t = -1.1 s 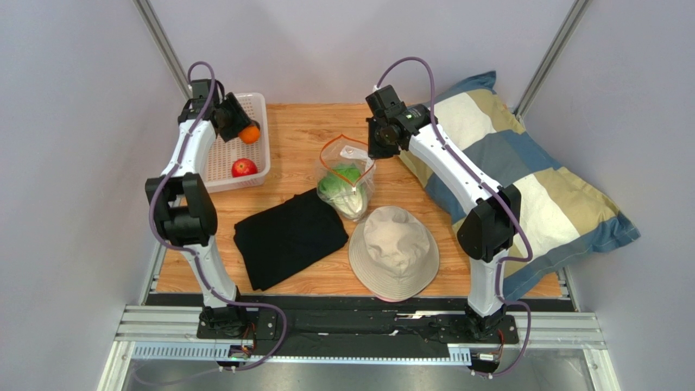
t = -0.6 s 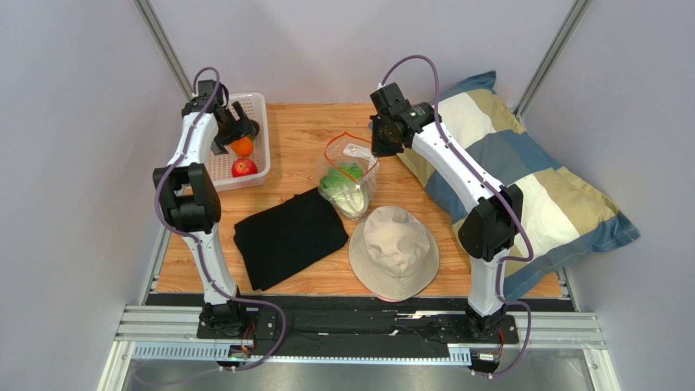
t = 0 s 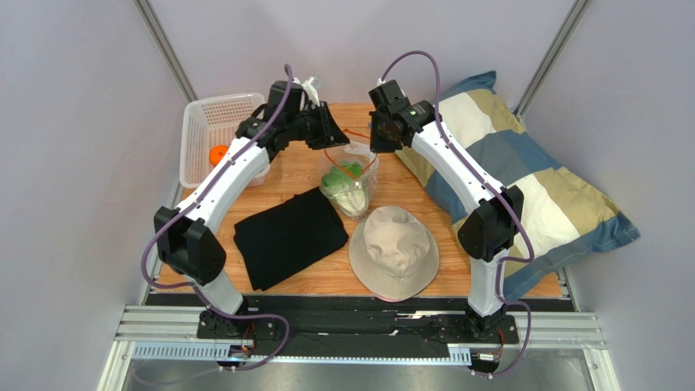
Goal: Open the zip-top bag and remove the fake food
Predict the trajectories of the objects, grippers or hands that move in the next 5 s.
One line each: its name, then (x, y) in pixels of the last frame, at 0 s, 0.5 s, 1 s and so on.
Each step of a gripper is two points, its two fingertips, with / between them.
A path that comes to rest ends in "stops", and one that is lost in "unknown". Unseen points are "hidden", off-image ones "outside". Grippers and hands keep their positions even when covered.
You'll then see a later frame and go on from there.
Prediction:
clear zip-top bag with orange zipper: (349, 175) (346, 180) (342, 187) (341, 188) (341, 187) (340, 166) (333, 138) (333, 143) (330, 149) (330, 147) (317, 141)
green fake lettuce: (345, 189) (344, 190) (343, 193) (341, 195) (341, 194) (344, 176) (347, 144) (346, 148) (333, 154) (329, 155) (314, 149)
robot's left gripper: (346, 141)/(347, 140) (356, 164)/(360, 162) (337, 188)/(357, 185) (334, 195)/(358, 191) (340, 195)/(350, 194) (341, 168)/(341, 168) (347, 145)/(347, 145) (346, 148)/(346, 148) (326, 157)/(326, 157) (323, 160)/(323, 160) (308, 152)/(308, 152)
robot's right gripper: (375, 151)/(375, 151) (367, 151)/(367, 151) (366, 158)/(366, 158) (364, 163)/(364, 163) (361, 164)/(364, 164) (368, 156)/(394, 159) (358, 173)/(378, 172) (364, 172)/(364, 172) (371, 163)/(371, 163) (369, 160)/(369, 160) (360, 148)/(360, 148)

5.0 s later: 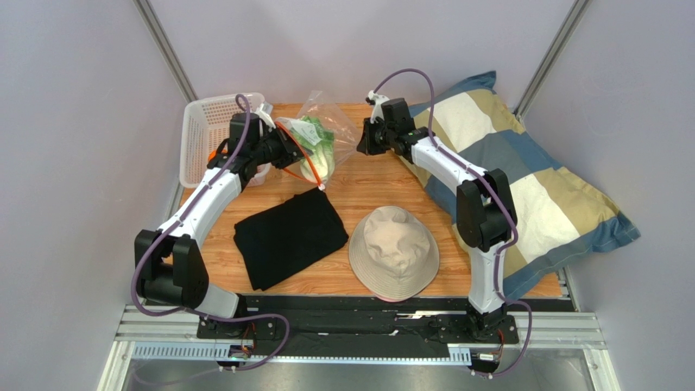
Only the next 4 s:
clear zip-top bag with orange zipper: (317, 141) (328, 136) (329, 135) (332, 109) (326, 118) stops
green fake lettuce: (314, 149) (307, 148) (305, 175) (290, 200) (255, 159) (221, 131) (229, 135) (224, 131) (224, 131)
robot's left gripper: (308, 152)/(308, 152) (295, 146)/(295, 146) (300, 169)/(300, 169) (287, 206)/(287, 206) (250, 154)/(250, 154) (218, 131)/(218, 131) (212, 141)/(231, 125) (306, 186)/(332, 187) (239, 158)/(265, 166)
robot's right gripper: (360, 149)/(360, 149) (374, 142)/(374, 142) (376, 132)/(376, 132) (373, 120)/(373, 120) (358, 139)/(370, 144) (355, 121)/(381, 130) (357, 151)/(387, 154) (398, 182)/(430, 187) (451, 172)/(483, 185)

